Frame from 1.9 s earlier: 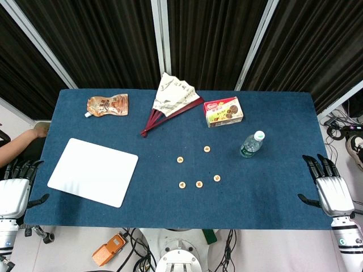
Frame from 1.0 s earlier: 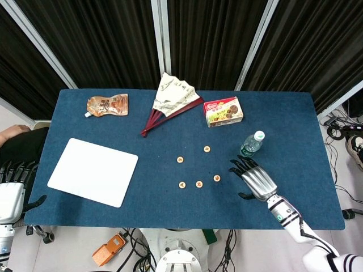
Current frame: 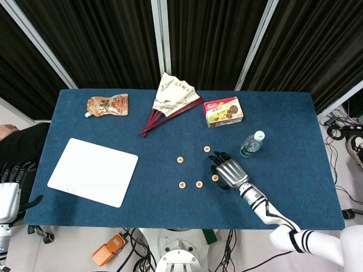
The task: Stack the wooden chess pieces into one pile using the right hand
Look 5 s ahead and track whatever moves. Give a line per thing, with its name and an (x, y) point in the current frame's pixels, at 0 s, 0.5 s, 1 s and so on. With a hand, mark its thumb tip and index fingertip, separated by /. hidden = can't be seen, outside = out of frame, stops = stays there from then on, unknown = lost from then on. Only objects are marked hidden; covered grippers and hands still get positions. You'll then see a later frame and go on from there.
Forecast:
round wooden chess piece: (215, 178) (196, 181) (188, 183) (183, 184) stops
round wooden chess piece: (180, 160) (180, 160) (180, 160) (180, 160) (180, 160) (180, 160) (180, 160) (179, 161) (186, 177) (185, 184) (183, 183)
left robot hand: (43, 196)/(35, 163) (41, 197)/(34, 164) (39, 197)/(31, 165) (38, 198)/(29, 165) (37, 198)/(28, 166) (35, 199)/(26, 167) stops
right robot hand: (217, 182)/(213, 173) (199, 185)/(193, 177) (190, 187)/(185, 179) (185, 188)/(180, 179) (186, 178)/(179, 169) (183, 163)/(176, 151) (183, 163)/(178, 155) (181, 164)/(177, 156) (188, 181)/(182, 172) (188, 186)/(181, 178) (185, 186)/(178, 177)

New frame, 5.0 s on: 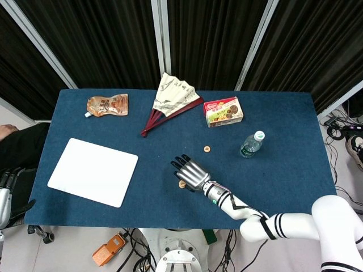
round wooden chess piece: hidden hidden (199, 184) (199, 184) (197, 181) (186, 183) (182, 183) stops
left robot hand: (35, 200)/(25, 168) (34, 200)/(24, 169) (37, 200)/(27, 168) (35, 200)/(26, 168) (34, 200)/(24, 169) (34, 200)/(24, 168) (34, 200)/(24, 169) (33, 200)/(23, 169) (33, 200)/(22, 169) (32, 202)/(19, 171) (31, 203)/(18, 172)
right robot hand: (185, 186)/(178, 177) (188, 184)/(179, 173) (207, 187)/(199, 176) (201, 188)/(195, 179) (199, 185)/(193, 177) (188, 186)/(180, 177) (185, 187)/(176, 177) (185, 185)/(176, 174) (194, 166)/(186, 153) (204, 153)/(198, 140) (206, 153)/(201, 142)

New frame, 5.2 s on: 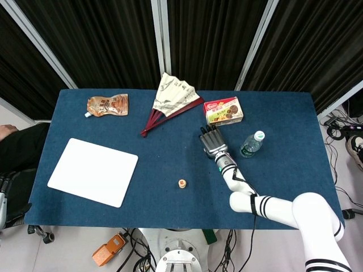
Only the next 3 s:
round wooden chess piece: (207, 149) (205, 150) (188, 172) (185, 180) (183, 182) hidden (182, 182)
right robot hand: (206, 154)/(202, 143) (205, 154)/(201, 143) (190, 176)/(182, 165) (186, 184)/(177, 174) (184, 186)/(174, 177) (187, 182)/(177, 171) (193, 175)/(182, 163)

